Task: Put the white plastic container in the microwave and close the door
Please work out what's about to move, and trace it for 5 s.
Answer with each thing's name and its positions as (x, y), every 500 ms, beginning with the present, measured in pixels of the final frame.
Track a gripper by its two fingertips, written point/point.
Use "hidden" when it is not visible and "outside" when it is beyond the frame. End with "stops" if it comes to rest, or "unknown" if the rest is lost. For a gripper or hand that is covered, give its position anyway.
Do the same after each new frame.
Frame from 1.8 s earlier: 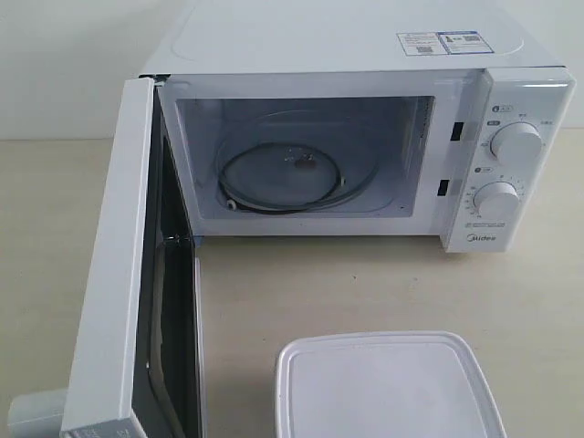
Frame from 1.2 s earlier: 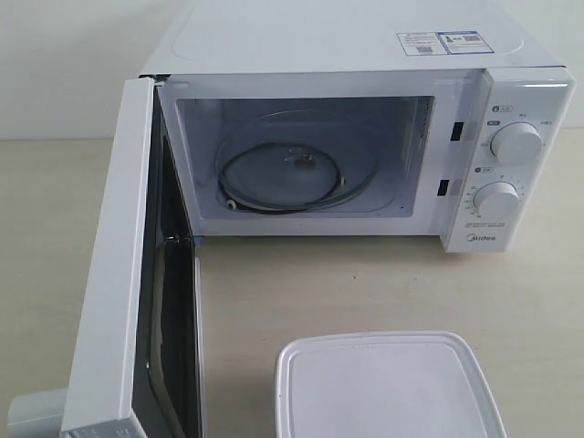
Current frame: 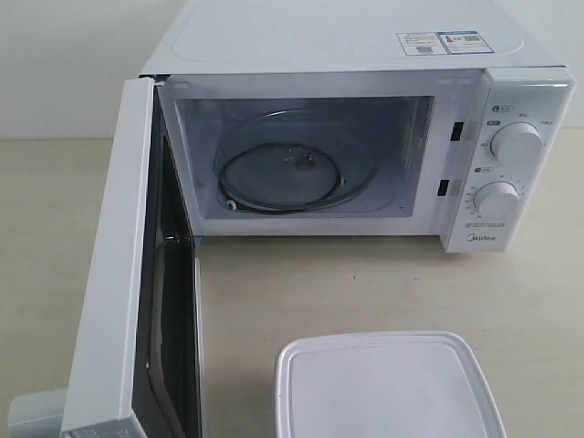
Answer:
white plastic container: (391, 404) (391, 404) (391, 404) (391, 404) (391, 404) (391, 404) (391, 404) (391, 404) (391, 404) (391, 404) (397, 370)
robot's right gripper: outside outside outside (518, 211)/(519, 211) (481, 266)/(481, 266) (507, 299)/(508, 298) (441, 318)/(441, 317) (404, 344)/(404, 343) outside outside outside

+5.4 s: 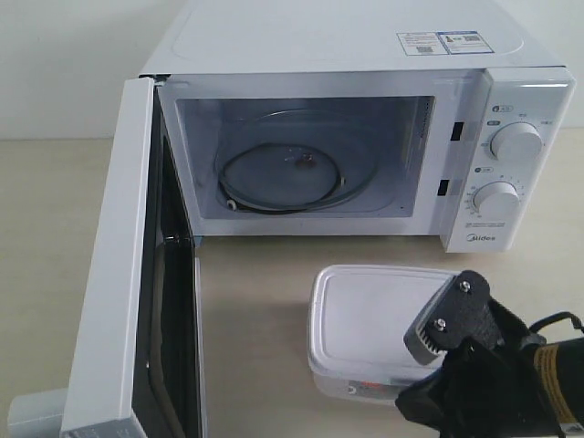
white plastic container: (404, 337) (403, 328) (403, 328) (396, 327) (370, 327) (349, 328) stops
robot's right gripper: (403, 408)/(403, 408) (367, 386)/(367, 386) (448, 286)/(448, 286) (542, 320)/(543, 320) (453, 368)/(453, 368) (463, 328)/(464, 328) (467, 324)/(467, 324) (436, 349)/(450, 362) (425, 326)/(458, 360) (413, 332)/(444, 366) (409, 322)/(440, 356)

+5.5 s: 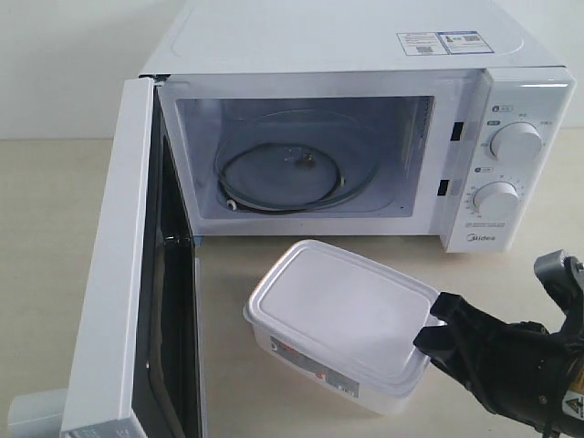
white plastic container: (345, 327) (345, 326) (343, 326) (340, 325) (332, 328) (324, 305) (335, 296) (366, 303) (404, 318) (393, 325) (380, 333)
robot's right gripper: (420, 337)/(437, 355) (422, 339)/(439, 357) (418, 329)/(435, 347) (423, 339)/(429, 346) (419, 335)/(426, 342) (408, 311)/(414, 317) (414, 301)/(419, 308) (452, 337)/(457, 345) (483, 345)/(488, 353) (469, 353)/(474, 361) (458, 349)/(479, 383)

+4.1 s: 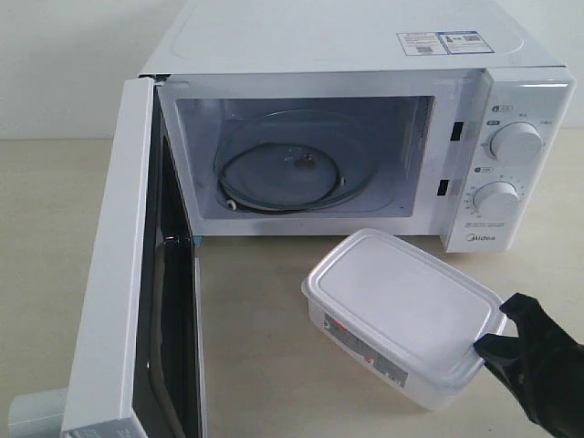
white plastic container: (403, 318) (390, 327) (379, 332) (372, 329) (372, 329) (370, 331) (359, 339) (349, 347) (349, 346) (342, 347) (311, 351)
robot's right gripper: (483, 346)/(487, 354) (467, 354)/(472, 362) (454, 348)/(480, 388) (430, 343)/(456, 379) (473, 337)/(493, 357) (514, 285)/(514, 286) (460, 279)/(460, 279) (420, 322)/(420, 322) (431, 317)/(431, 317) (432, 357)/(432, 357) (393, 367)/(394, 367)

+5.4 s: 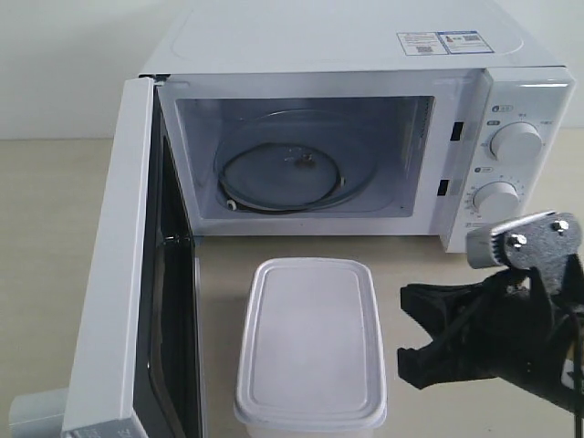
white plastic container: (311, 351) (311, 351) (311, 351) (311, 351) (311, 351) (311, 351) (311, 351) (307, 351) (301, 353) (293, 349) (293, 294)
robot's right gripper: (407, 295)/(407, 295) (432, 273)/(432, 273) (391, 324)/(391, 324) (394, 340)/(394, 340) (384, 369)/(398, 374) (378, 332)/(408, 349) (359, 339)/(383, 360) (346, 356)/(374, 373) (343, 345)/(366, 362) (351, 350)/(355, 354) (350, 284)/(354, 288)

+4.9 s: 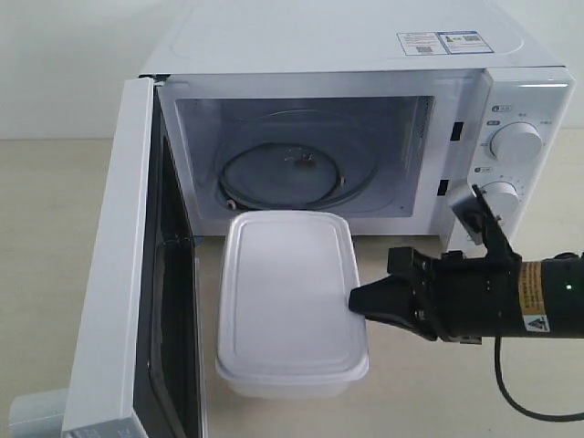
white plastic container: (291, 305) (299, 251) (298, 205) (298, 160) (296, 152) (294, 155) (292, 157) (292, 157) (291, 154) (290, 150) (290, 146)
robot's right gripper: (351, 300)/(356, 304) (353, 271)/(356, 277) (337, 211)/(341, 218) (302, 170)/(304, 177) (306, 153)/(307, 160) (302, 155)/(310, 186) (301, 139)/(322, 176) (284, 220)/(289, 221) (284, 203)/(285, 203) (244, 177)/(244, 177) (246, 171)/(246, 171)

